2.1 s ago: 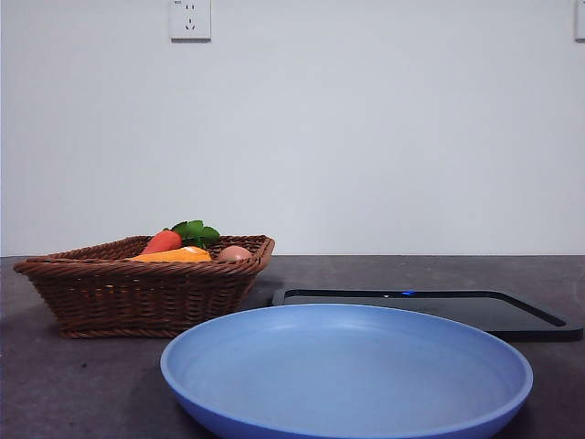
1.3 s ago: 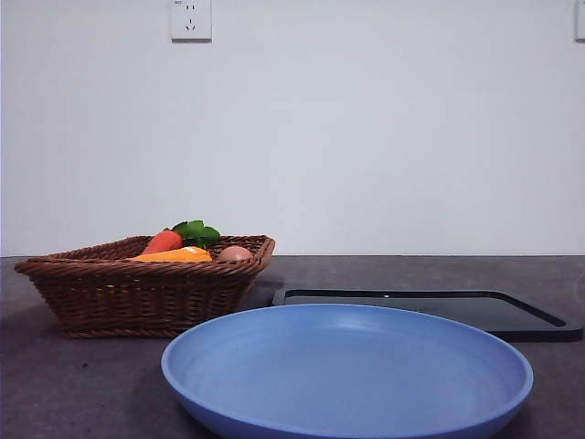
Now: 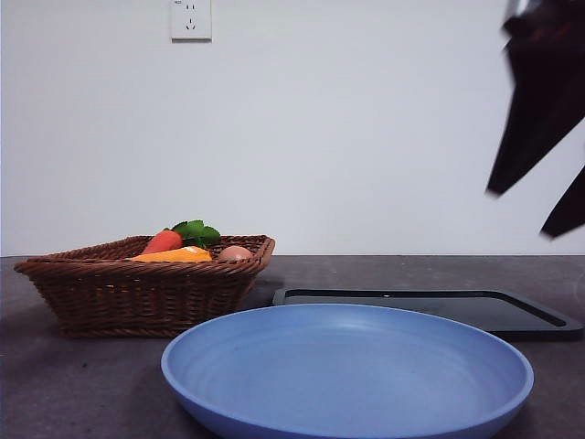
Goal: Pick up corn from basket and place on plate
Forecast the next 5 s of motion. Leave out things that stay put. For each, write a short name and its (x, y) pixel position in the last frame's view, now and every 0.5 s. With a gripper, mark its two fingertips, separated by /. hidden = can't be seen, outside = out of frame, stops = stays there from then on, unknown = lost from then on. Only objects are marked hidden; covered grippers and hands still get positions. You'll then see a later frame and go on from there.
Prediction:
blue plate: (347, 376) (347, 376) (343, 375) (352, 344) (392, 246) (428, 122) (428, 124) (432, 147) (350, 218) (334, 208) (334, 215)
orange-yellow corn cob: (160, 267) (160, 267) (160, 267) (160, 267) (160, 267) (160, 267) (160, 267) (157, 255) (219, 93) (308, 168) (323, 197)
left black gripper: outside outside outside outside (55, 155)/(110, 130) (140, 250)/(185, 253) (144, 272)/(186, 275) (157, 256)/(186, 265) (218, 93)/(264, 91) (309, 171)/(360, 170) (304, 191)/(374, 177)
right black gripper: (492, 193)/(546, 236) (440, 320)/(491, 346) (444, 354)/(470, 358) (461, 315)/(478, 316) (496, 208)/(513, 213) (531, 105)/(548, 113) (532, 107)/(550, 116) (540, 118)/(557, 126) (455, 204)/(466, 207) (438, 208)/(450, 209) (439, 210)/(450, 212)

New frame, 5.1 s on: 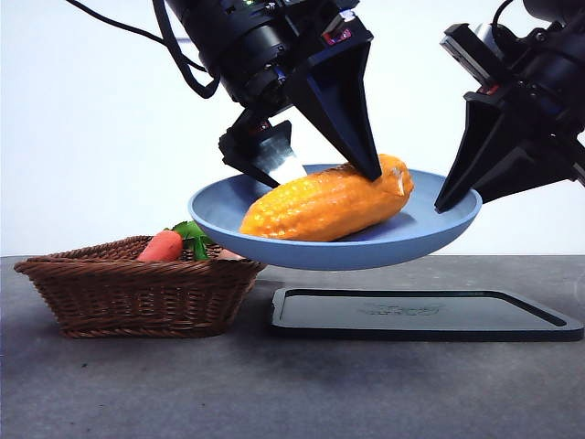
blue plate: (335, 217) (332, 206) (382, 196) (404, 271) (402, 291) stops
orange-yellow corn cob: (326, 203) (353, 197) (395, 194) (414, 273) (409, 286) stops
left black gripper: (303, 196)/(377, 178) (306, 110)/(364, 60) outside outside outside outside outside outside outside outside outside
right black gripper: (439, 210)/(451, 212) (440, 206)/(452, 208) (474, 196)/(483, 199) (485, 274)/(493, 277) (483, 284)/(495, 292) (494, 197)/(525, 220) (550, 21)/(579, 39) outside outside outside outside

